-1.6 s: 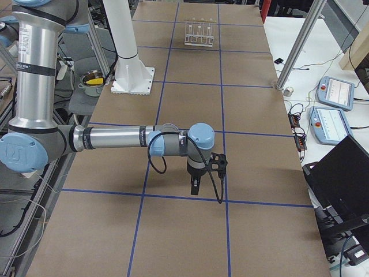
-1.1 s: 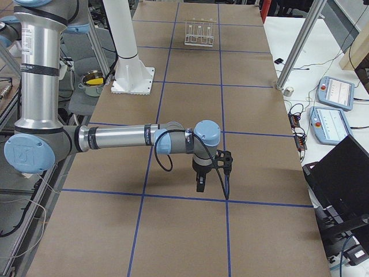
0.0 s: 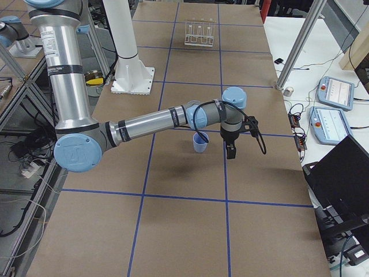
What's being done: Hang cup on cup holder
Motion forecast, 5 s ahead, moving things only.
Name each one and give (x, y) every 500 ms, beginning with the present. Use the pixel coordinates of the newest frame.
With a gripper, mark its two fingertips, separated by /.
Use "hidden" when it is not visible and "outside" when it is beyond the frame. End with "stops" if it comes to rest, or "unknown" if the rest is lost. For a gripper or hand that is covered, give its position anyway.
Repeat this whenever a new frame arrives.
light blue cup: (200, 143) (200, 143) (200, 143) (200, 143) (200, 143) (200, 143) hidden hidden hidden hidden (197, 36)
robot's left gripper: outside outside outside outside outside outside outside outside outside (219, 5)/outside (213, 11)/outside
robot's right gripper: (225, 142)/(229, 158) (217, 133)/(222, 149) (207, 133)/(212, 149) (203, 139)/(208, 154) (201, 140)/(205, 151) (202, 140)/(202, 141) (206, 128)/(206, 129) (215, 99)/(216, 100) (212, 71)/(212, 72) (202, 54)/(202, 55) (197, 45)/(197, 46)

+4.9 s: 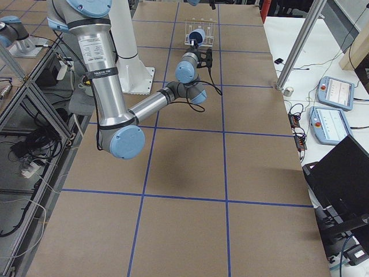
light blue cup: (197, 36) (195, 30) (192, 24) (190, 21) (188, 18) stops
robot's left gripper: (214, 10)/outside (208, 14)/(210, 0) (201, 18)/(205, 3) (194, 20)/(198, 4) (190, 21)/(195, 5) (187, 22)/(192, 6) (186, 23)/(191, 7) (185, 23)/(190, 7) (185, 21)/(190, 7) (184, 19)/(187, 8) (183, 17)/(187, 6)
robot's right gripper: (197, 46)/(197, 46) (195, 40)/(195, 40) (193, 32)/(193, 33) (189, 28)/(189, 29) (188, 27)/(188, 28) (187, 27)/(187, 28) (187, 27)/(187, 28) (187, 27)/(187, 28) (187, 27)/(187, 28) (185, 19)/(186, 31) (184, 18)/(186, 34)

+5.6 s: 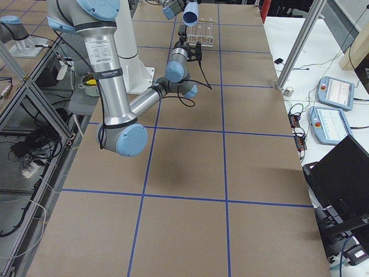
light blue cup: (191, 14) (198, 16) (207, 19) (213, 16) (219, 12) (217, 11) (215, 13) (213, 16) (213, 19) (212, 23) (211, 27)
robot's left gripper: (188, 14)/(191, 3) (198, 17)/(201, 7) (207, 20)/(209, 14) (213, 14)/(215, 12) (217, 7)/(218, 9) (217, 4)/(216, 8) (214, 6)/(214, 11) (213, 10)/(213, 15) (213, 14)/(212, 18) (212, 17)/(212, 21) (213, 19)/(212, 24)
robot's right gripper: (186, 26)/(187, 42) (202, 36)/(203, 54) (229, 56)/(232, 75) (246, 83)/(250, 100) (243, 118)/(249, 133) (223, 140)/(228, 156) (217, 144)/(221, 160) stops

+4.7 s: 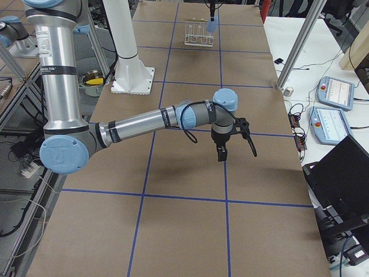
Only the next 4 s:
light blue cup: (212, 24) (211, 29) (209, 33) stops
robot's left gripper: (212, 18)/(212, 22) (212, 20)/(212, 24) (210, 19)/(209, 26) (212, 14)/(211, 20) (214, 0)/(211, 7) outside/(211, 1) outside/(208, 3) outside/(205, 2) outside/(205, 0)
robot's right gripper: (216, 143)/(220, 160) (217, 142)/(221, 159) (216, 143)/(220, 159) (215, 146)/(219, 163) (210, 155)/(212, 172) (205, 165)/(204, 184) (199, 170)/(196, 190) stops

